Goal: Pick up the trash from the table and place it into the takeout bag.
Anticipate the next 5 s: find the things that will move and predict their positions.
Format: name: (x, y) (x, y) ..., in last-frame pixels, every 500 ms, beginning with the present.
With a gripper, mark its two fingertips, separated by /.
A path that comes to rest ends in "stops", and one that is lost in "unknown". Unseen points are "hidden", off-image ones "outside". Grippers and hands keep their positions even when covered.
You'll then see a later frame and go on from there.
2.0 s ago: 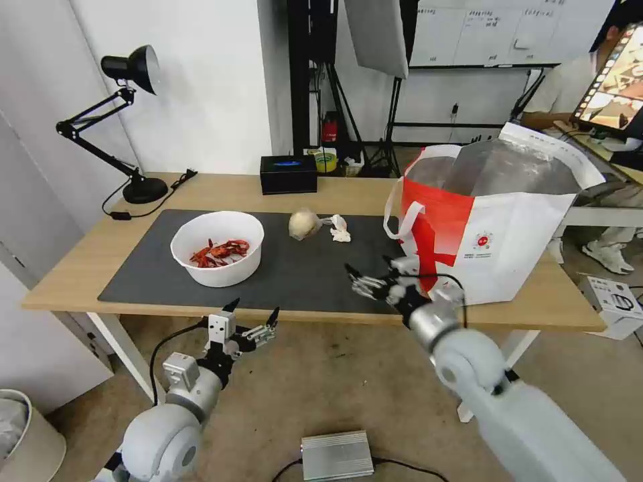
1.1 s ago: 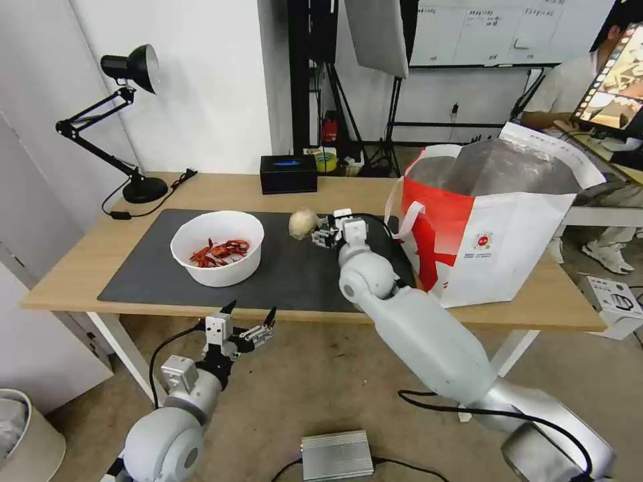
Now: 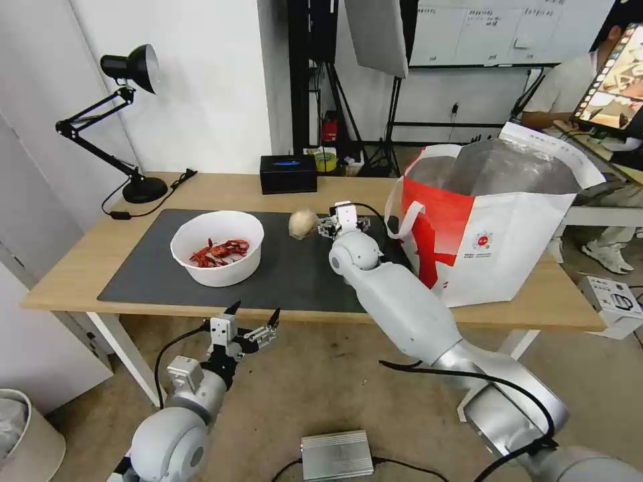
crumpled white tissue: hidden hidden hidden hidden hidden (344, 224) (339, 217) (333, 214) (331, 205) (377, 173) (434, 146)
robot's right gripper: (360, 218)/(326, 222) (364, 218)/(330, 224) (365, 225)/(332, 230) (365, 226)/(337, 229) (354, 229)/(344, 230) (348, 228)/(348, 228) (341, 222)/(341, 222) (335, 221)/(335, 221) (338, 208)/(338, 208) (393, 175)/(392, 175) (443, 154)/(442, 154)

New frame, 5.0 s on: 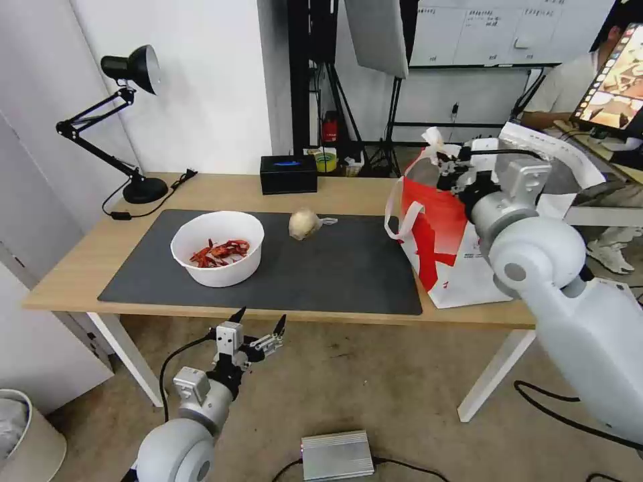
crumpled white tissue: (434, 146) (457, 156) hidden hidden hidden hidden hidden hidden hidden hidden hidden
robot's left gripper: (243, 310)/(285, 317) (246, 312)/(287, 319) (248, 311)/(290, 318) (249, 312)/(291, 319) (247, 310)/(289, 318) (241, 306)/(283, 313) (237, 303)/(280, 311) (231, 304)/(273, 311) (227, 304)/(271, 310) (223, 306)/(267, 312) (220, 307)/(264, 313)
robot's right gripper: (443, 154)/(442, 154) (463, 167)/(461, 167) (483, 164)/(455, 163) (488, 155)/(439, 152) (447, 170)/(400, 177) (429, 268)/(385, 281) (428, 315)/(385, 328) (426, 329)/(383, 341) (425, 325)/(382, 337) (391, 264)/(353, 275) (341, 217)/(307, 226)

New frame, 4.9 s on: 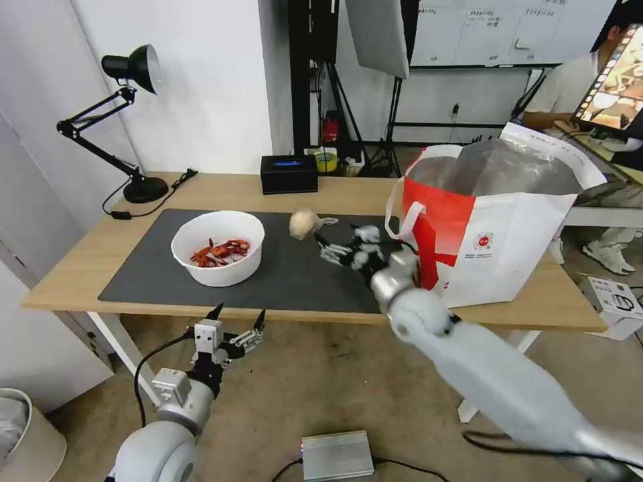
plastic-wrapped bun: (305, 224) (305, 224) (305, 224) (305, 224) (306, 224) (306, 224) (309, 224) (313, 225) (327, 234) (357, 256) (384, 278)
robot's right gripper: (349, 224)/(314, 233) (332, 204)/(300, 211) (316, 197)/(285, 203) (316, 205)/(285, 212) (315, 213)/(285, 221) (313, 221)/(295, 226) (309, 224)/(307, 225) (311, 219)/(309, 219) (323, 231)/(321, 231) (363, 267)/(361, 267) (390, 273)/(388, 273)

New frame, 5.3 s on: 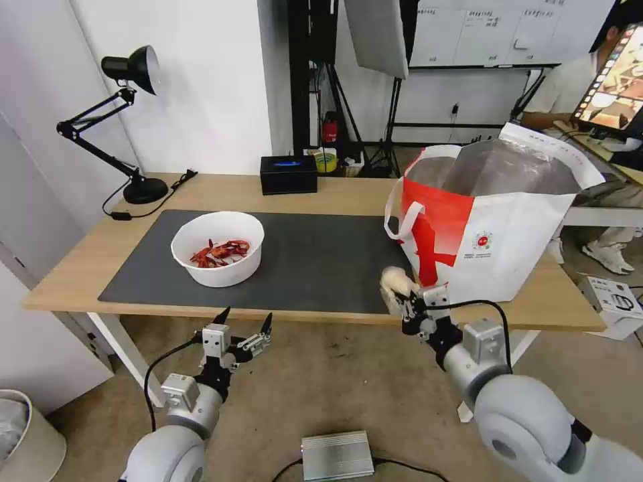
plastic-wrapped bun: (397, 289) (405, 266) (444, 181) (466, 163) (483, 162) (497, 162) (496, 167) (495, 173) hidden hidden hidden
robot's right gripper: (398, 290)/(396, 291) (405, 258)/(403, 259) (445, 174)/(442, 175) (488, 137)/(485, 137) (500, 153)/(498, 153) (512, 160)/(484, 161) (525, 161)/(473, 163) (527, 164)/(475, 164) (523, 165)/(473, 164) (528, 153)/(475, 171) (522, 146)/(469, 159)

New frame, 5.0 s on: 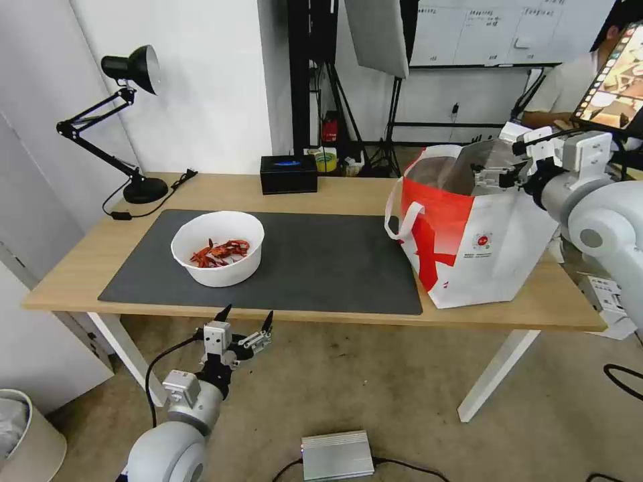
robot's left gripper: (229, 308)/(272, 313) (226, 307)/(270, 312) (223, 307)/(267, 312) (221, 306)/(265, 310) (211, 300)/(255, 303) (169, 267)/(214, 266) (160, 239)/(200, 231) (160, 251)/(199, 244) (162, 254)/(200, 245) (170, 256)/(192, 250) (185, 252)/(185, 252)
robot's right gripper: (522, 146)/(469, 159) (474, 156)/(425, 163) (437, 249)/(391, 259) (446, 309)/(399, 315) (446, 325)/(400, 332) (443, 313)/(398, 321) (443, 314)/(397, 322) (444, 313)/(398, 322) stops

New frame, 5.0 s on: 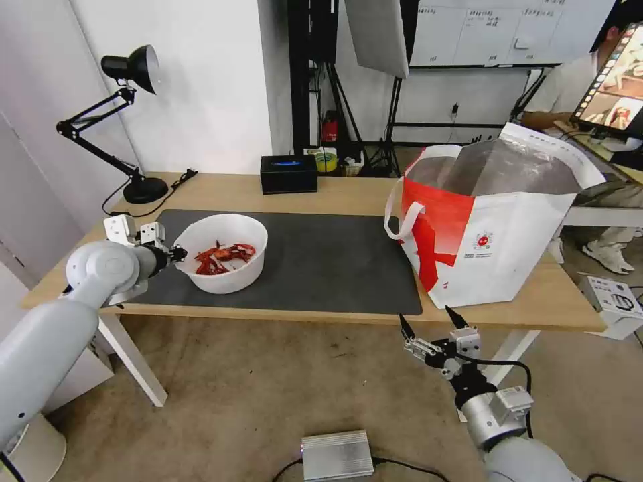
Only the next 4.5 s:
white bowl of crayfish shells: (221, 253) (222, 251) (253, 201) (300, 154) (387, 123) (434, 121) (451, 139) (469, 156) (468, 195) hidden
robot's left gripper: (185, 252)/(185, 252) (184, 236)/(185, 236) (195, 182)/(195, 181) (260, 140)/(260, 140) (335, 107)/(335, 107) (385, 102)/(385, 102) (405, 120)/(405, 120) (425, 134)/(425, 134) (431, 131)/(442, 132) (421, 124)/(463, 126)

